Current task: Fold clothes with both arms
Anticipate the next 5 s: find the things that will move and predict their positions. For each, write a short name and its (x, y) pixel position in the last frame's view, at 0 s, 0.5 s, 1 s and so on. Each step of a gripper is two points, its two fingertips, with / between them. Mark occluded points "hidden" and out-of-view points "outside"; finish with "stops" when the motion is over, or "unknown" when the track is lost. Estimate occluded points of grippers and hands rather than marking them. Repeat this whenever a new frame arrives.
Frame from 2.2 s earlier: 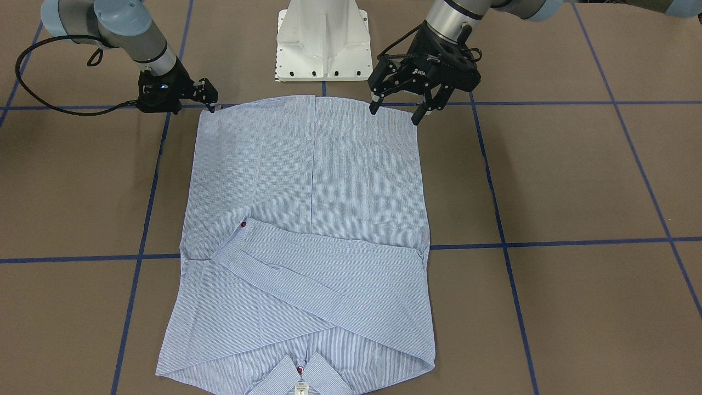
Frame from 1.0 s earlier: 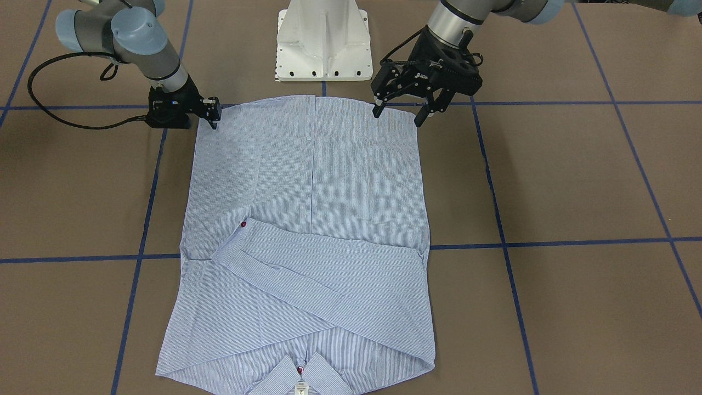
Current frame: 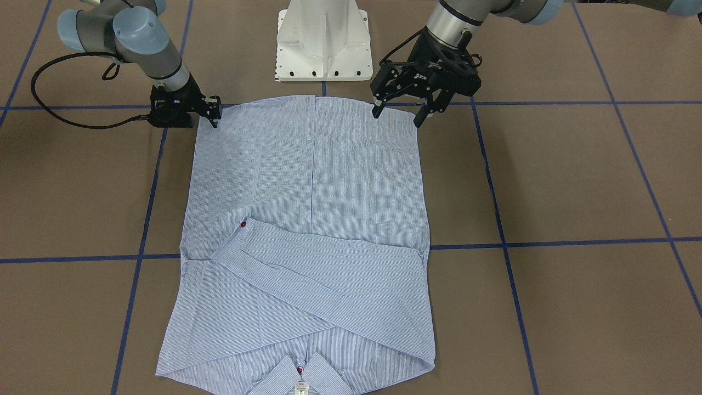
robot's left gripper: (414, 126)/(376, 117) (414, 126)/(376, 117) (413, 126)/(375, 117) (413, 126)/(375, 117) (416, 127)/(378, 119) (422, 120)/(387, 115) (423, 124)/(392, 122) (425, 132)/(397, 132) stops
robot's right gripper: (215, 126)/(193, 126) (209, 127)/(199, 127) (206, 127)/(201, 127) (205, 126)/(202, 126) (209, 121)/(208, 121) stops

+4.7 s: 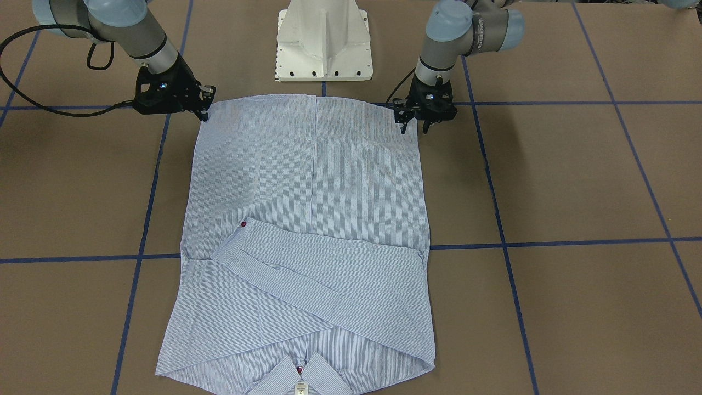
light blue striped shirt: (304, 253) (304, 253) (304, 252) (304, 252) (305, 252) (304, 254) (304, 256) (303, 256) (303, 250) (305, 238) (307, 226)
robot's left gripper: (423, 132)/(403, 132) (421, 132)/(403, 132) (417, 132)/(406, 132) (412, 131)/(408, 131) (408, 129)/(407, 129) (413, 126)/(413, 126) (420, 132)/(419, 132) (409, 121)/(409, 120) (405, 99)/(404, 99) (405, 91)/(405, 91) (407, 71)/(406, 71)
robot's right gripper: (206, 120)/(205, 120) (206, 120)/(205, 120) (204, 120)/(204, 120) (203, 120)/(203, 121) (202, 121)/(201, 121) (193, 124)/(192, 124) (186, 126)/(186, 126) (189, 123)/(188, 123) (191, 106)/(191, 106) (192, 93)/(191, 93) (195, 76)/(195, 77)

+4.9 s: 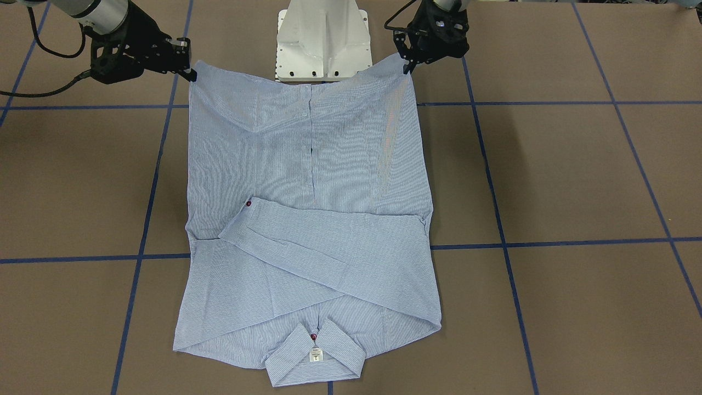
light blue striped shirt: (307, 227) (308, 217) (309, 207) (309, 205) (309, 216) (309, 232) (310, 245) (311, 256) (311, 259) stops
robot's left gripper: (406, 73)/(406, 73) (411, 59)/(410, 59) (413, 59)/(412, 59) (419, 88)/(418, 88) (429, 111)/(428, 110) (422, 132)/(422, 132) (432, 154)/(432, 154) (440, 180)/(439, 180) (438, 217)/(437, 217) (445, 236)/(445, 236) (442, 250)/(442, 250)
robot's right gripper: (195, 79)/(195, 79) (192, 58)/(192, 58) (188, 62)/(187, 62) (177, 83)/(176, 83) (175, 108)/(175, 108) (178, 143)/(178, 143) (167, 175)/(167, 175) (163, 202)/(163, 202) (165, 235)/(164, 235) (174, 265)/(173, 265) (183, 277)/(183, 277)

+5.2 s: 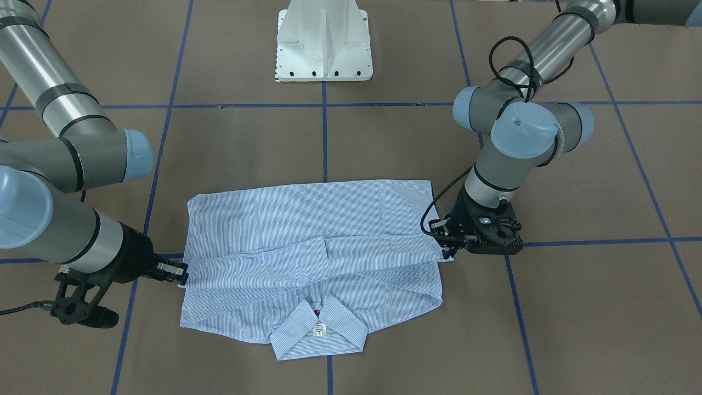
robot's left gripper: (446, 255)/(445, 255) (449, 263)/(449, 263) (444, 264)/(444, 264) (452, 265)/(440, 265) (482, 265)/(442, 263) (487, 258)/(444, 255) stops
robot's right gripper: (184, 279)/(184, 279) (181, 280)/(180, 280) (175, 281)/(175, 281) (179, 282)/(162, 278) (181, 262)/(143, 259) (204, 218)/(168, 220) (217, 205)/(182, 208) (212, 208)/(190, 209) (203, 214)/(184, 214) (209, 210)/(190, 211) (204, 208)/(203, 208)

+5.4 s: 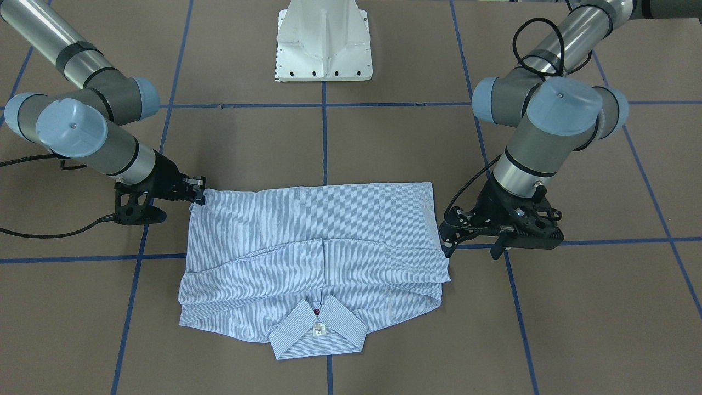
light blue striped shirt: (313, 262) (289, 237) (266, 210) (243, 171) (239, 166) stops
robot's left gripper: (490, 257)/(447, 254) (494, 258)/(451, 256) (492, 257)/(449, 255) (492, 257)/(448, 255) (477, 245)/(434, 240) (408, 182)/(371, 177) (374, 149)/(342, 151) (375, 146)/(348, 152) (378, 150)/(352, 157) stops
robot's right gripper: (202, 202)/(202, 202) (198, 167)/(197, 167) (182, 117)/(182, 117) (182, 67)/(182, 67) (199, 58)/(183, 62) (189, 84)/(156, 95) (178, 97)/(144, 109) (176, 100)/(143, 111) (173, 103)/(140, 113) stops

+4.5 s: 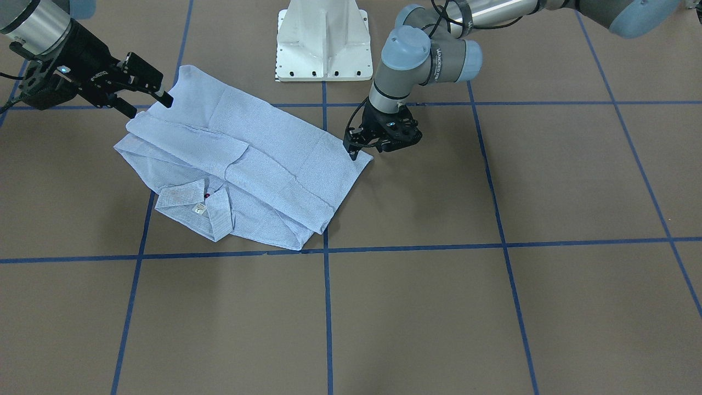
light blue striped shirt: (239, 166) (239, 166) (239, 166) (239, 166) (267, 182) (295, 198) (314, 221) (321, 240) (324, 244) (326, 249) (328, 251)
robot's left gripper: (377, 151)/(352, 158) (375, 154)/(353, 160) (370, 157)/(353, 162) (366, 158)/(355, 161) (364, 165)/(364, 165) (407, 213)/(406, 213) (411, 289)/(411, 290) (401, 333)/(401, 333) (399, 338)/(398, 339) (420, 336)/(393, 340) (471, 305)/(432, 306)
robot's right gripper: (171, 105)/(137, 115) (170, 106)/(137, 116) (169, 107)/(135, 117) (167, 108)/(133, 118) (164, 109)/(130, 118) (155, 117)/(121, 126) (152, 120)/(118, 128) (151, 122)/(116, 129) (150, 124)/(116, 131) (150, 128)/(115, 134) (198, 149)/(158, 151)

